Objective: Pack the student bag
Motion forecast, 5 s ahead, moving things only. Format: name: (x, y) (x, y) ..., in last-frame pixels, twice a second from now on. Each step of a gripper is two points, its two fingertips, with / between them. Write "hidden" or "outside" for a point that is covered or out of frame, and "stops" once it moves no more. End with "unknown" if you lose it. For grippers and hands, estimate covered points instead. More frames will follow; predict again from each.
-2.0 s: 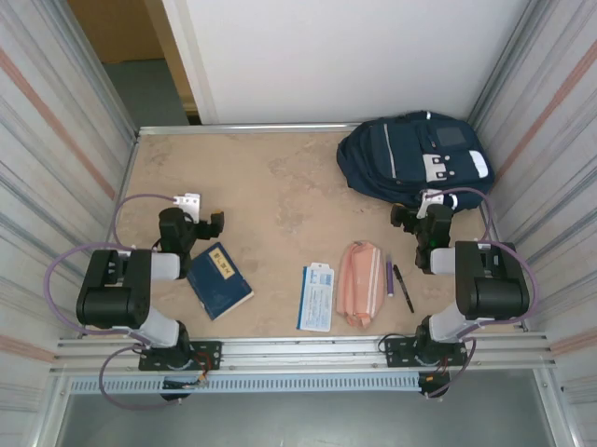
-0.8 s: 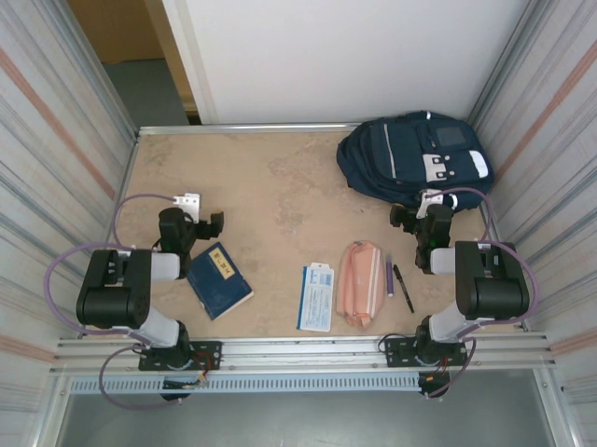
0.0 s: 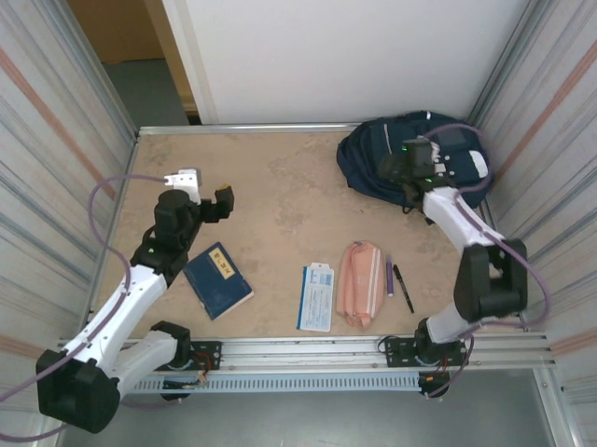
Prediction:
navy blue backpack: (415, 161) (415, 161) (398, 163) (331, 175) (329, 174) (330, 174) (330, 174) (329, 174) (323, 173) (318, 174) (313, 176)
robot's left gripper: (189, 188)/(224, 186) (242, 218)/(273, 224) (260, 221)/(291, 226) (254, 218)/(284, 220) (239, 220)/(264, 212) (243, 213)/(264, 199) (250, 206)/(263, 198) (261, 195)/(261, 195) (261, 173)/(262, 173) (258, 172)/(258, 172) (256, 174)/(256, 173)
robot's right gripper: (393, 165)/(424, 178) (378, 167)/(392, 167) (366, 165)/(367, 165) (308, 181)/(318, 179) (365, 210)/(380, 210) (363, 219)/(379, 219) (356, 223)/(383, 222) (350, 221)/(373, 218) (342, 231)/(362, 226) (345, 224)/(357, 220) (344, 225)/(344, 225)

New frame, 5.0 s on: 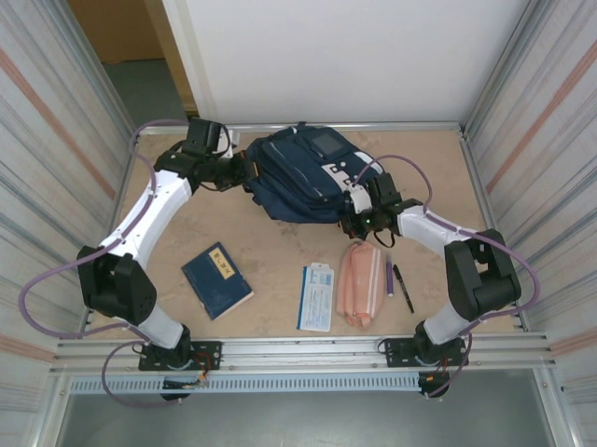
navy blue backpack: (313, 176) (312, 185) (315, 192) (316, 186) (317, 182) (317, 182) (317, 181) (318, 178) (322, 178) (330, 180) (340, 179)
pink pencil case: (360, 284) (360, 284) (358, 291) (358, 296) stops
robot's left gripper: (256, 174)/(256, 173) (256, 179)/(257, 179) (261, 172)/(261, 172) (251, 184)/(253, 183) (252, 207)/(262, 202) (288, 237)/(295, 236) (292, 228)/(302, 228) (304, 227)/(304, 227) (307, 226)/(307, 227) (322, 231)/(322, 231) (305, 227)/(306, 227)
robot's right gripper: (343, 225)/(343, 225) (325, 234)/(325, 234) (300, 243)/(300, 243) (295, 242)/(296, 242) (283, 226)/(294, 223) (323, 212)/(342, 201) (329, 210)/(348, 198) (335, 204)/(361, 193) (360, 193)/(383, 211) (333, 218)/(341, 232) (355, 216)/(357, 219)

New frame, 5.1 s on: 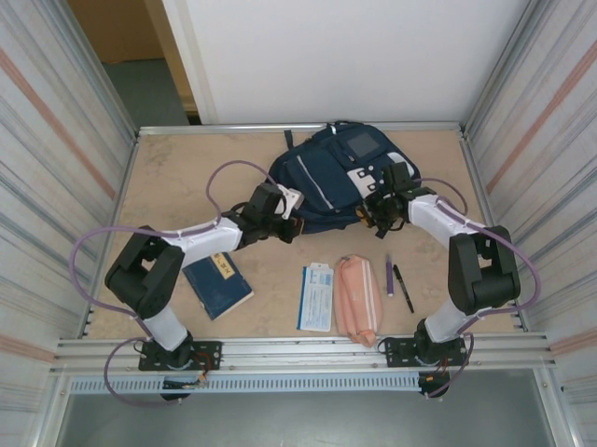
navy blue backpack: (342, 179) (350, 182) (356, 180) (359, 180) (358, 184) (353, 187) (345, 189) (346, 183) (313, 179) (306, 179) (306, 179)
robot's left gripper: (301, 225)/(301, 225) (323, 225)/(324, 225) (333, 225)/(334, 225) (301, 217)/(301, 217) (320, 227)/(320, 227) (311, 221)/(311, 221) (293, 221)/(293, 221) (310, 226)/(310, 226) (282, 223)/(283, 223) (303, 238)/(303, 238) (291, 229)/(303, 233)
robot's right gripper: (362, 214)/(364, 217) (358, 202)/(376, 223) (360, 222)/(364, 228) (367, 214)/(367, 214) (347, 204)/(369, 224) (354, 222)/(354, 222) (349, 201)/(369, 221) (338, 237)/(342, 242) (342, 213)/(343, 214) (351, 196)/(366, 206) (337, 207)/(355, 219)

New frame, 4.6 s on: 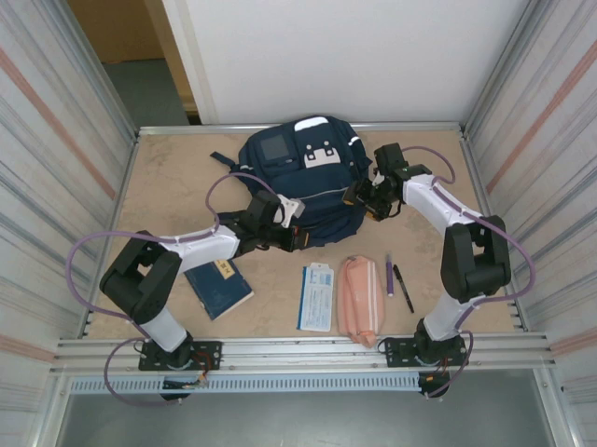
robot's left gripper: (308, 238)/(308, 238) (290, 228)/(303, 232) (293, 238)/(307, 242) (303, 234)/(306, 235) (302, 235)/(302, 235) (287, 233)/(300, 237) (301, 227)/(319, 225) (292, 230)/(304, 227) (285, 230)/(288, 229) (285, 235)/(300, 232) (290, 234)/(306, 233)
robot's right gripper: (349, 201)/(365, 212) (335, 206)/(354, 218) (329, 204)/(345, 216) (329, 208)/(343, 217) (325, 214)/(339, 223) stops

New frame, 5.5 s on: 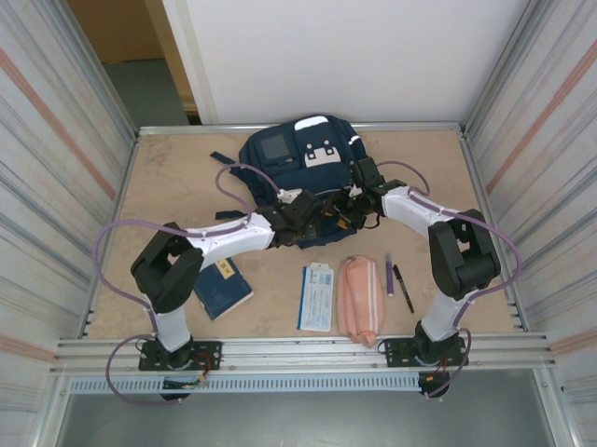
robot's left gripper: (294, 227)/(312, 225) (291, 230)/(299, 228) (294, 229)/(295, 229) (298, 231)/(298, 231) (316, 234)/(317, 234) (291, 215)/(292, 215) (256, 204)/(257, 204) (241, 211)/(254, 208) (280, 196)/(296, 201) (304, 193)/(318, 213) (307, 193)/(314, 209)
robot's right gripper: (326, 212)/(337, 220) (326, 212)/(337, 220) (325, 212)/(336, 221) (324, 216)/(339, 230) (327, 229)/(327, 230) (334, 213)/(334, 213) (326, 212)/(326, 212) (316, 214)/(316, 214) (313, 219)/(327, 221) (373, 197)/(389, 204) (370, 201)/(385, 210)

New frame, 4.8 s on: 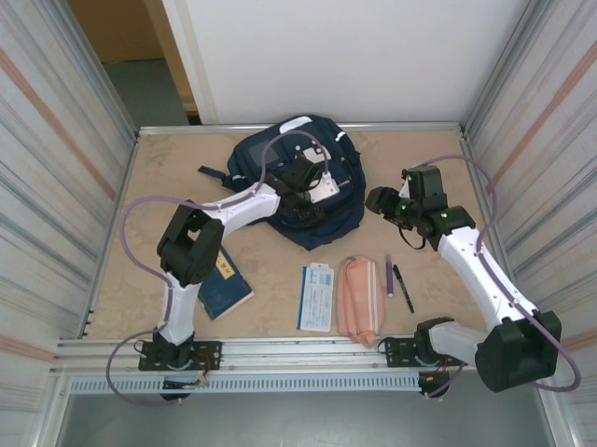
navy blue backpack: (298, 179) (296, 169) (290, 168) (287, 167) stops
dark blue book with yellow label: (217, 280) (217, 280) (217, 280) (217, 280) (217, 280) (217, 280) (218, 279) (221, 275) (225, 270) stops
robot's left gripper: (309, 192)/(319, 213) (312, 194)/(314, 197) (300, 184)/(301, 185) (280, 149)/(281, 150) (273, 167)/(280, 175) (192, 230)/(211, 226) (186, 290)/(211, 272) (201, 284)/(222, 268) (203, 275)/(222, 260) (205, 280)/(221, 266) (205, 273)/(219, 261)
robot's right gripper: (372, 199)/(387, 208) (366, 205)/(381, 214) (355, 220)/(371, 226) (316, 230)/(332, 230) (269, 264)/(284, 258) (243, 272)/(253, 266) (235, 272)/(239, 270) (243, 267)/(245, 266) stops

